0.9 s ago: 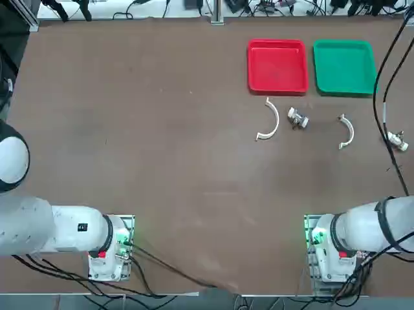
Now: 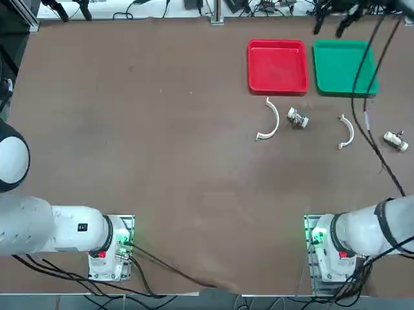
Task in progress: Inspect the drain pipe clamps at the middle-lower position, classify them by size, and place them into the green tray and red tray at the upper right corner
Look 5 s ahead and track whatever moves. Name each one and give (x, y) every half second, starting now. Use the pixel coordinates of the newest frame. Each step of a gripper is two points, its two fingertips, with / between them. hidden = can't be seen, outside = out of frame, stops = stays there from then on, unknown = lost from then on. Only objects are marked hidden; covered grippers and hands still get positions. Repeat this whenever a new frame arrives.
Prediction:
large white curved pipe clamp: (269, 119) (269, 119) (269, 119) (269, 119) (269, 119) (267, 116) (274, 83) (279, 66) stops
right gripper: (316, 33)/(338, 36) (298, 66)/(319, 70) (280, 99)/(299, 104) (268, 123)/(284, 129) (270, 127)/(277, 130) (270, 122)/(276, 125) (279, 90)/(284, 92) (285, 72)/(291, 75) (286, 68)/(296, 73) (288, 65)/(300, 71) (314, 72)/(330, 77)

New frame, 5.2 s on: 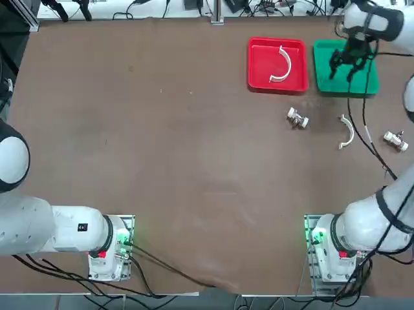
small white curved pipe clamp: (347, 132) (347, 132) (347, 132) (347, 132) (346, 132) (348, 121) (348, 99) (349, 77) (348, 67) (348, 69) (347, 71)
right gripper: (331, 78)/(349, 81) (343, 112)/(359, 112) (343, 127)/(357, 128) (345, 131)/(354, 132) (347, 132)/(353, 133) (351, 121)/(356, 122) (351, 99)/(356, 99) (351, 76)/(356, 77) (351, 65)/(356, 65) outside outside

